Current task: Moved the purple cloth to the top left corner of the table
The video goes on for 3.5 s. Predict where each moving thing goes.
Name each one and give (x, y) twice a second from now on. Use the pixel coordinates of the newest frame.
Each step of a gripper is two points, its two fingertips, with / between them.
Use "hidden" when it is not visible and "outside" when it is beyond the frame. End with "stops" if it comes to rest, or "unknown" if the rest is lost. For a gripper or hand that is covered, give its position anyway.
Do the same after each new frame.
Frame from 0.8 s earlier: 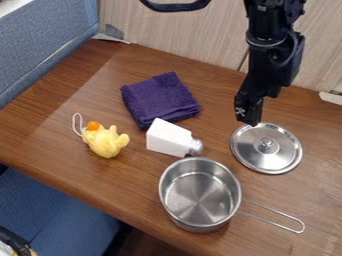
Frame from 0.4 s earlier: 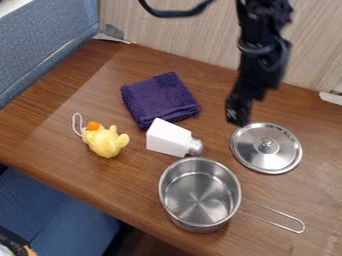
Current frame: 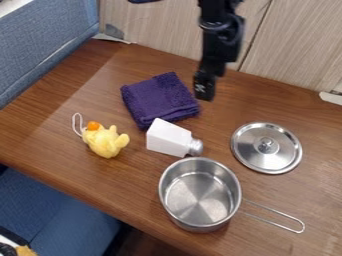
purple cloth: (160, 100) (160, 100) (160, 100) (160, 98) (151, 84) (130, 71) (113, 65) (111, 65)
black robot gripper: (204, 99)/(204, 83) (178, 100)/(177, 84) (163, 103)/(161, 86) (163, 106)/(160, 88) (155, 91)/(149, 75) (135, 76)/(127, 61) (118, 70)/(107, 56) (118, 70)/(106, 56)

